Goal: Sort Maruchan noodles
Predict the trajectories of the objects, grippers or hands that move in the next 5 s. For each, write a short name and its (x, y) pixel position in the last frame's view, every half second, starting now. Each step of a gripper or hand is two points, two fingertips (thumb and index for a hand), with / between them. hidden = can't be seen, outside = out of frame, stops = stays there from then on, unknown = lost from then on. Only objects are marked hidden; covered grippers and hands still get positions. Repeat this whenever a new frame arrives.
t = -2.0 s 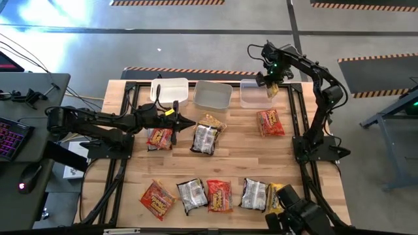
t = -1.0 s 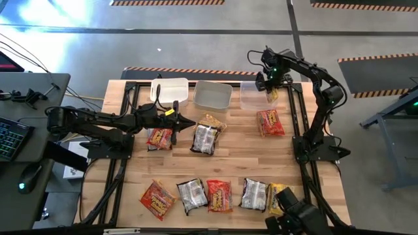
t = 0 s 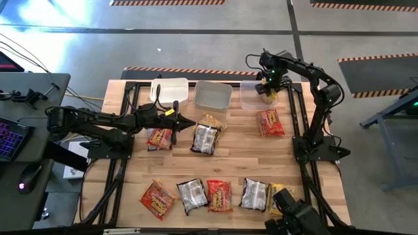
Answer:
robot's right gripper: (267, 97)/(273, 95) (269, 97)/(272, 97) (270, 96)/(275, 95) (269, 94)/(277, 92) (273, 84)/(279, 81) (239, 99)/(240, 99) (225, 109)/(225, 109) (224, 102)/(224, 102) (222, 104)/(222, 104) (211, 111)/(211, 111) (209, 104)/(209, 104)

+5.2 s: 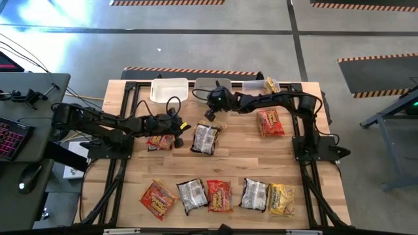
red noodle packet: (161, 134) (161, 134) (161, 134) (161, 134) (161, 134) (161, 134) (161, 134) (161, 134) (161, 133) (163, 133) (172, 136)
robot's left gripper: (191, 127)/(191, 127) (191, 131)/(191, 131) (193, 143)/(193, 143) (180, 143)/(181, 146) (157, 138)/(160, 143) (155, 132)/(158, 136) (154, 127)/(157, 131) (153, 124)/(158, 128) (158, 123)/(159, 124) (164, 124)/(164, 124) (172, 132)/(172, 132)
robot's right gripper: (207, 103)/(207, 103) (200, 105)/(200, 105) (215, 113)/(215, 113) (228, 110)/(228, 110) (228, 111)/(228, 111) (228, 112)/(228, 112) (227, 115)/(227, 115) (227, 115)/(227, 115) (227, 115)/(227, 115) (224, 122)/(226, 117) (200, 132)/(201, 123)

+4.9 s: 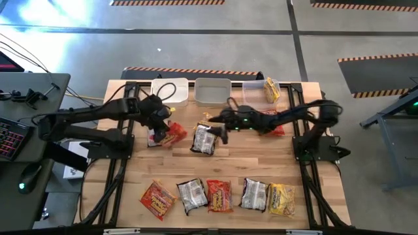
red noodle packet: (170, 134) (182, 144) (180, 151) (179, 158) (177, 162) (177, 162) (177, 161) (174, 146) (169, 120) (165, 94) (160, 86)
robot's left gripper: (170, 130)/(170, 130) (175, 137)/(175, 137) (175, 138)/(175, 139) (175, 147)/(176, 154) (174, 151)/(176, 158) (176, 150)/(179, 157) (175, 156)/(177, 162) (171, 158)/(172, 159) (166, 124)/(168, 125) (162, 91)/(164, 92) (157, 83)/(159, 83)
robot's right gripper: (206, 131)/(207, 122) (186, 140)/(185, 132) (184, 147)/(183, 139) (184, 147)/(183, 146) (184, 147)/(183, 146) (184, 148)/(183, 147) (184, 148)/(183, 147) (184, 148)/(184, 145) (201, 136)/(201, 134) (208, 134)/(208, 134) (209, 135)/(209, 135)

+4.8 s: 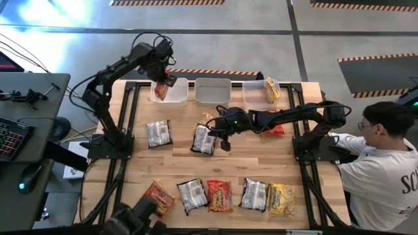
white plastic container: (169, 92) (168, 91) (168, 92) (168, 92) (167, 92) (167, 92) (165, 92) (163, 93) stops
red noodle packet: (161, 86) (159, 86) (159, 87) (159, 88) (159, 89) (159, 89) (158, 90) (157, 90) (157, 91) (155, 92) (152, 92)
robot's left gripper: (159, 82)/(161, 83) (156, 81)/(158, 82) (156, 82)/(158, 83) (157, 83)/(159, 84) (157, 85)/(159, 86) (156, 85)/(158, 85) (153, 83)/(157, 84) (154, 83)/(158, 85) (155, 85)/(155, 85) (152, 85)/(152, 85) (147, 87)/(147, 87)

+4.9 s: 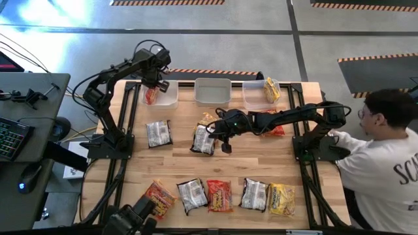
hand on the left: outside (349, 125)/(340, 127) (377, 107)/(370, 109) (405, 115)/(399, 117) (409, 119)/(404, 122) outside outside outside outside outside outside
hand on the right: outside (357, 126)/(353, 121) (386, 104)/(384, 101) outside outside outside outside outside outside outside outside
robot's left gripper: (149, 87)/(149, 87) (145, 84)/(147, 85) (153, 82)/(155, 84) (171, 93)/(171, 93) (176, 91)/(176, 91) (177, 88)/(177, 88) (157, 88)/(157, 88) (164, 82)/(164, 82) (177, 98)/(177, 98) (185, 129)/(185, 130) (189, 147)/(188, 151)
robot's right gripper: (209, 138)/(209, 138) (209, 138)/(209, 138) (210, 137)/(210, 137) (212, 136)/(212, 136) (212, 136)/(212, 136) (212, 136)/(212, 136) (211, 136)/(211, 136) (207, 144)/(207, 144) (198, 145)/(198, 145) (202, 135)/(202, 135) (214, 126)/(214, 126)

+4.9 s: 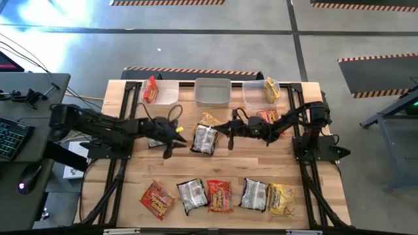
black and white noodle packet: (205, 139) (206, 139) (207, 139) (208, 137) (209, 135) (210, 135) (210, 133) (209, 132) stops
robot's left gripper: (187, 143)/(186, 147) (192, 148)/(191, 153) (194, 149)/(194, 149) (198, 143)/(198, 143) (201, 134)/(201, 134) (201, 129)/(201, 129) (203, 127)/(203, 127) (203, 127)/(203, 127) (193, 123)/(193, 126) (193, 125)/(193, 130) (201, 124)/(200, 134)
robot's right gripper: (214, 127)/(214, 127) (213, 130)/(213, 130) (215, 134)/(215, 133) (215, 150)/(217, 140) (209, 145)/(212, 133) (208, 144)/(214, 133) (206, 138)/(212, 129) (208, 136)/(210, 132) (208, 135)/(209, 132) stops

